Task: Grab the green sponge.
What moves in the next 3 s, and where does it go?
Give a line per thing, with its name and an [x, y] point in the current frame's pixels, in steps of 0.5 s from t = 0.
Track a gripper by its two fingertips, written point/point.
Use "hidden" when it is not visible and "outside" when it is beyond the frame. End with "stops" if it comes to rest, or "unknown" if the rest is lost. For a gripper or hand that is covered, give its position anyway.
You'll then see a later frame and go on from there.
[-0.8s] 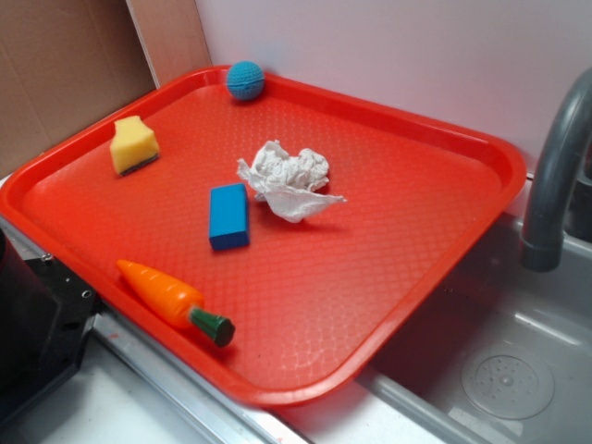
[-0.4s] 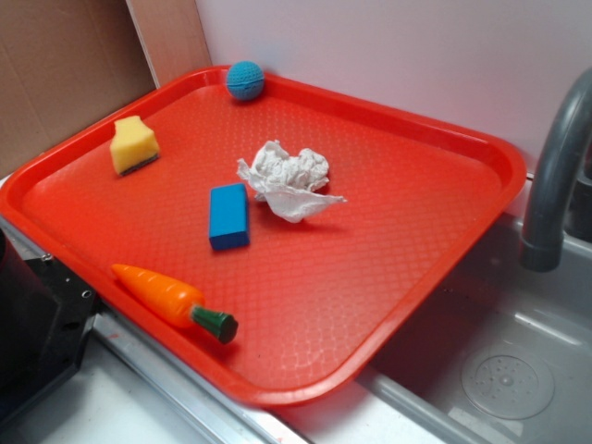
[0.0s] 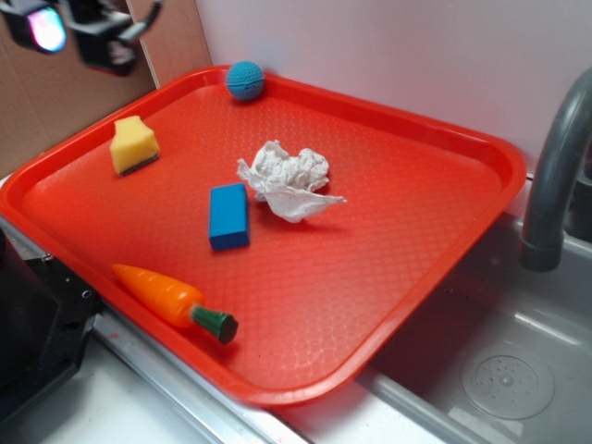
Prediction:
yellow sponge with green pad: [134, 146] [134, 146] [134, 146] [117, 137] [102, 91] [114, 56] [144, 30]
robot's right gripper: [58, 58]/[117, 72] [99, 92]/[165, 72] [94, 130]/[156, 109] [107, 163]/[163, 148] [113, 125]/[150, 122] [123, 37]/[150, 44] [182, 41]/[199, 54]

